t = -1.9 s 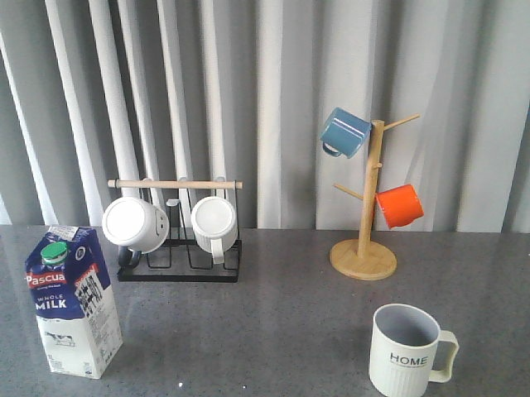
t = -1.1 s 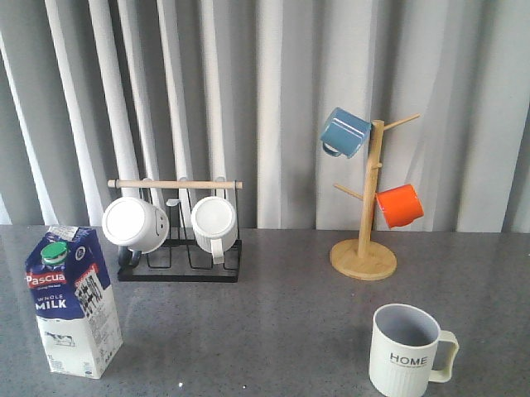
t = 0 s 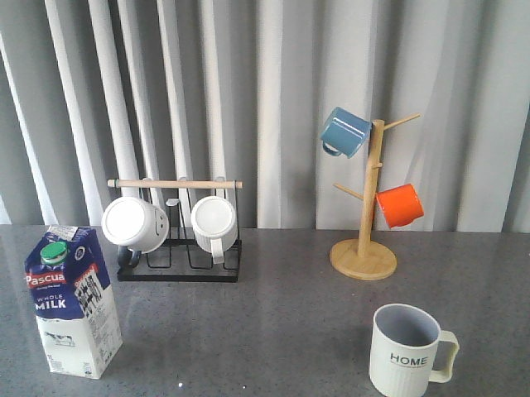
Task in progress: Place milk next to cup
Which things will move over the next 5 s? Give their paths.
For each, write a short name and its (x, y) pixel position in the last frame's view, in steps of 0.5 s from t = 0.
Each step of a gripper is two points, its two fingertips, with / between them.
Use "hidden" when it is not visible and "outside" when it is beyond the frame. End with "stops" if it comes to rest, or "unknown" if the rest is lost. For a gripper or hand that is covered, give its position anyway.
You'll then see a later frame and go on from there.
white HOME mug: (408, 350) (408, 350) (408, 350) (408, 350) (408, 350) (390, 344) (359, 335) (327, 326) (272, 336) (266, 340) (266, 340)
robot's right gripper: outside outside (510, 379)/outside (485, 367)/outside (453, 381)/(503, 371) (452, 372)/(500, 369) (448, 345)/(461, 344) (366, 304)/(367, 303) (303, 306)/(306, 305) (296, 326)/(316, 323) (321, 340)/(342, 332)

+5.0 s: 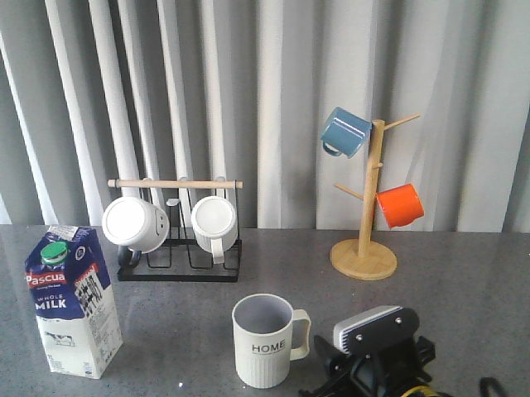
blue and white milk carton: (75, 303) (75, 303) (75, 303) (75, 303) (75, 303) (75, 303) (75, 303) (71, 296) (60, 280) (84, 275) (160, 285)
robot's left gripper: outside outside outside outside outside outside/(0, 212) (21, 249)/(77, 248) (50, 268)/(84, 265) (56, 264)/(79, 263) (30, 221)/(57, 215) (143, 243)/(168, 239)
robot's right gripper: (322, 340)/(343, 332) (475, 248)/(502, 241) outside outside stops

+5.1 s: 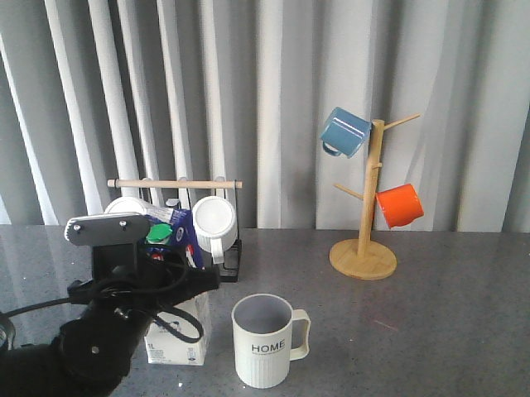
blue and white milk carton: (174, 287) (190, 304) stops
robot's left gripper: (156, 252)/(180, 249) (177, 271)/(200, 270) (179, 271)/(202, 270) (179, 272)/(203, 270) (173, 270)/(226, 269) (146, 154)/(149, 153) (158, 118)/(158, 118) (107, 315)/(108, 315) outside outside outside

